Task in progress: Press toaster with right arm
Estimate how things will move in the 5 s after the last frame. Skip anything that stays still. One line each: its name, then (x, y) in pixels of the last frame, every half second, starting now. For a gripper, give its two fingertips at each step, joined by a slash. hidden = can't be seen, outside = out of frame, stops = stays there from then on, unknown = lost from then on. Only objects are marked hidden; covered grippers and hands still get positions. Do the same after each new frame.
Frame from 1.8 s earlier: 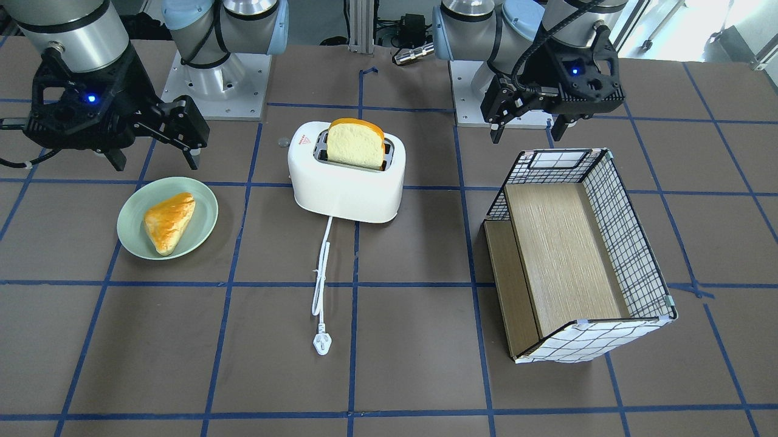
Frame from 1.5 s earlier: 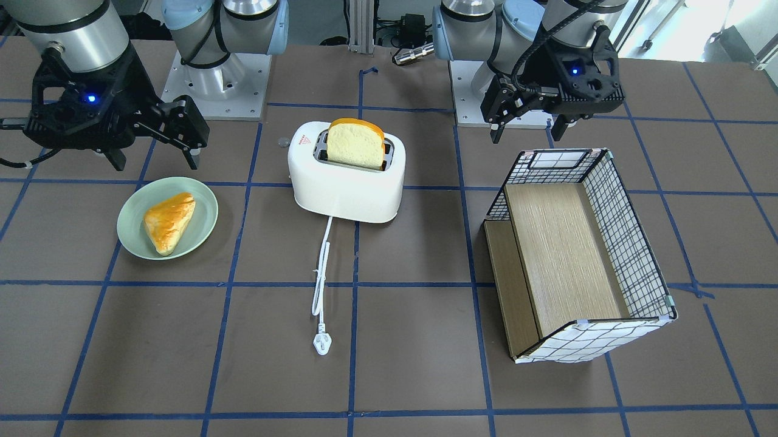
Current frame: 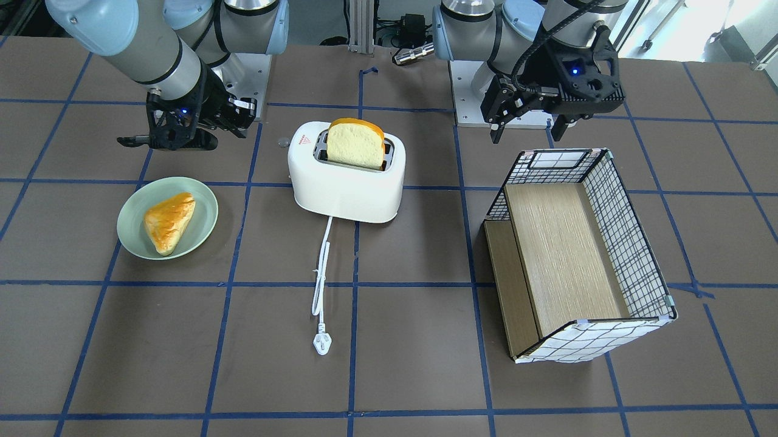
bread slice with orange crust: (356, 147) (356, 147) (356, 147) (356, 147) (356, 147) (356, 149) (355, 152) (355, 155) (356, 158) stops
robot's right gripper: (253, 126)/(252, 126) (272, 135)/(271, 135) (277, 133)/(277, 133) (284, 129)/(284, 129) (289, 120)/(289, 120) (292, 123)/(291, 123) (292, 131)/(292, 131) (293, 137)/(292, 137) (293, 143)/(293, 143) (294, 147)/(293, 147) (294, 150)/(294, 150)

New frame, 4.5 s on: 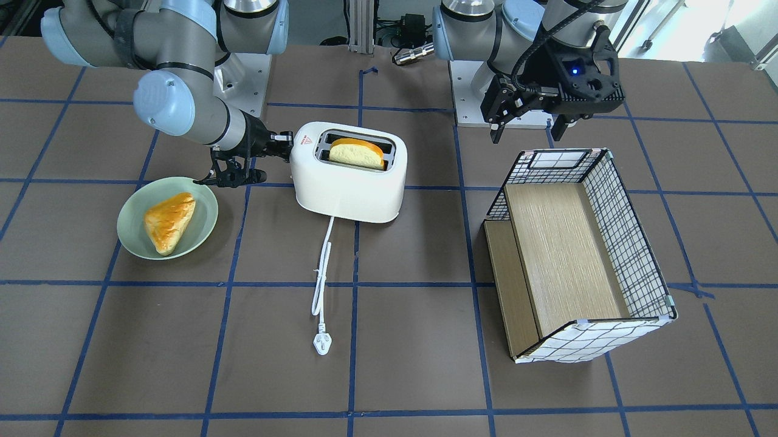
robot's right gripper: (294, 147)/(293, 147) (294, 150)/(294, 150) (284, 152)/(284, 152) (263, 145)/(262, 145) (230, 150)/(204, 149) (210, 165)/(148, 162) (198, 151)/(132, 151) (217, 151)/(153, 153) (219, 150)/(157, 152) (211, 150)/(147, 150) (211, 149)/(147, 149)

